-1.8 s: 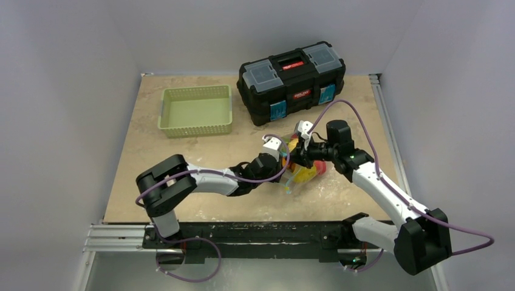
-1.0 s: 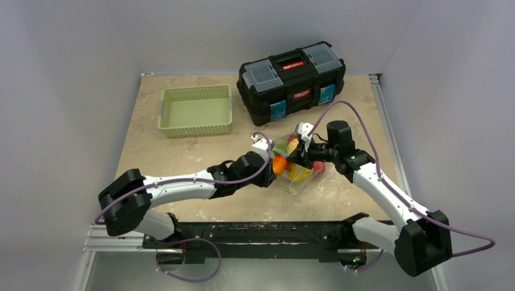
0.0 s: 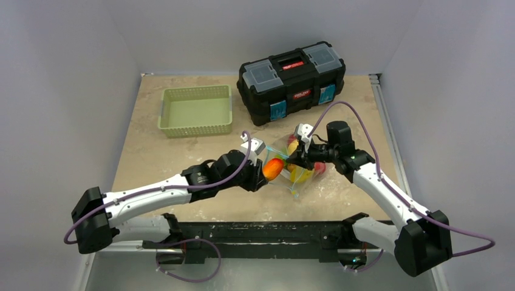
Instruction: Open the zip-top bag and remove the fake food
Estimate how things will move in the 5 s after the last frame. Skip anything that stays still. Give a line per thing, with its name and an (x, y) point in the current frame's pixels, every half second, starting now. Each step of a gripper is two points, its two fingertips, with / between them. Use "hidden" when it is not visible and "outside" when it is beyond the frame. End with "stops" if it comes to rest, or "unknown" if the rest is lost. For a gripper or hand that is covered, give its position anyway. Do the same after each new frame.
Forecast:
orange-red fake mango: (273, 169) (262, 169) (237, 155) (214, 131) (207, 107) (208, 116) stops
robot's left gripper: (262, 178)/(266, 180) (252, 181)/(256, 184) (228, 165)/(232, 167) (207, 142)/(212, 142) (203, 116)/(208, 116) (199, 113)/(215, 110) (195, 115)/(213, 112) (222, 150)/(237, 152) (246, 166)/(260, 170) (258, 169)/(272, 174) (261, 168)/(275, 173)

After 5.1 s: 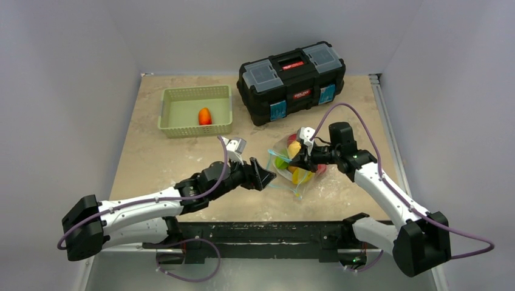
round yellow fake fruit: (296, 149) (296, 149) (296, 149) (296, 149) (297, 149) (297, 149) (293, 152) (287, 157) (281, 162) (278, 166) (275, 167)
robot's left gripper: (261, 169)/(275, 173) (266, 172)/(279, 176) (282, 168)/(290, 171) (288, 167)/(293, 168) (291, 161)/(294, 162) (293, 160)/(294, 160) (288, 164)/(289, 164) (282, 168)/(283, 168) (274, 171)/(275, 172) (268, 174)/(269, 174) (264, 176)/(265, 176)

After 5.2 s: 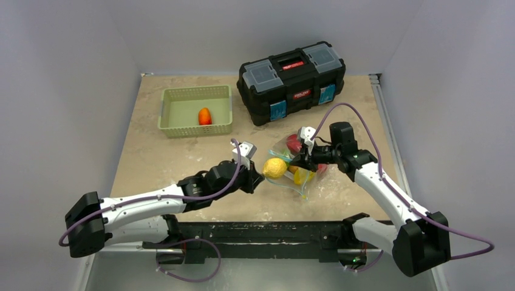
round yellow fake fruit: (274, 168) (270, 172) (266, 173) (261, 172) (247, 155) (232, 136) (221, 124) (215, 117) (211, 112) (209, 108) (208, 104)
robot's left gripper: (263, 176)/(264, 176) (257, 179)/(258, 179) (253, 180)/(254, 181) (249, 179)/(249, 179) (234, 163)/(235, 163) (223, 149)/(223, 150) (213, 134)/(214, 134) (207, 129)/(208, 129) (204, 123)/(205, 123) (203, 120)/(204, 120) (202, 117)/(203, 117)

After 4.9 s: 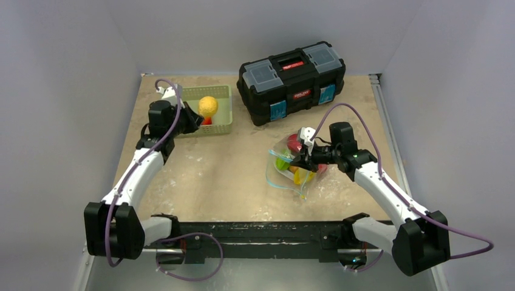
round yellow fake fruit: (208, 106) (208, 100) (212, 103) (218, 108) stops
robot's left gripper: (202, 118)/(203, 118) (202, 111)/(203, 111) (205, 111)/(206, 111) (202, 116)/(213, 112) (182, 114)/(203, 109) (187, 135)/(207, 132) (214, 162)/(229, 165) (225, 170)/(239, 174) (236, 173)/(252, 180) (246, 177)/(263, 186) (259, 174)/(274, 183)

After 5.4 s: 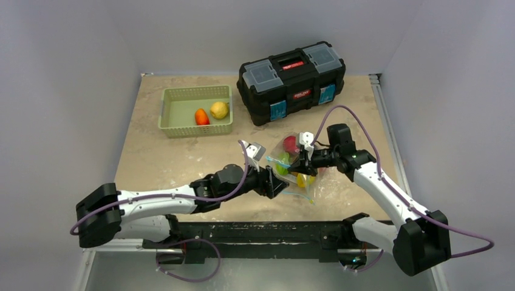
robot's left gripper: (275, 174)/(288, 182) (278, 175)/(291, 182) (278, 175)/(292, 182) (277, 175)/(291, 182) (276, 173)/(289, 180) (272, 176)/(284, 183) (273, 178)/(283, 185) (270, 178)/(279, 184) (269, 179)/(277, 186) (270, 181)/(278, 188) (273, 184)/(280, 190)
robot's right gripper: (287, 170)/(287, 169) (287, 170)/(287, 169) (287, 171)/(287, 167) (288, 176)/(288, 165) (292, 174)/(292, 161) (293, 163)/(296, 151) (296, 156)/(301, 144) (296, 156)/(301, 145) (298, 155)/(303, 144) (300, 158)/(305, 148) (300, 163)/(304, 152)

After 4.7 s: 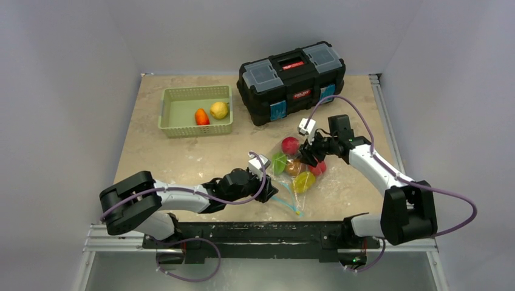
yellow fake starfruit: (303, 182) (302, 182) (301, 182) (299, 185) (294, 188) (290, 188) (286, 188) (284, 189) (284, 189) (284, 186) (280, 186)
pink-red fake peach: (318, 168) (318, 168) (318, 167) (316, 169) (314, 173) (313, 176) (312, 179) stops
brown fake potato: (294, 167) (293, 167) (293, 167) (292, 166) (290, 168) (288, 170) stops
robot's left gripper: (270, 182)/(278, 189) (276, 186)/(283, 193) (279, 182)/(287, 191) (278, 184)/(284, 195) (279, 186)/(285, 199) (279, 184)/(287, 199) (279, 180)/(288, 196) (275, 182)/(285, 198) (271, 181)/(282, 199) (283, 183)/(287, 190) (271, 183)/(276, 192)
robot's right gripper: (300, 160)/(305, 150) (303, 166)/(305, 151) (312, 181)/(308, 168) (310, 180)/(308, 175) (302, 184)/(300, 180) (297, 181)/(297, 179) (294, 184)/(294, 184) stops

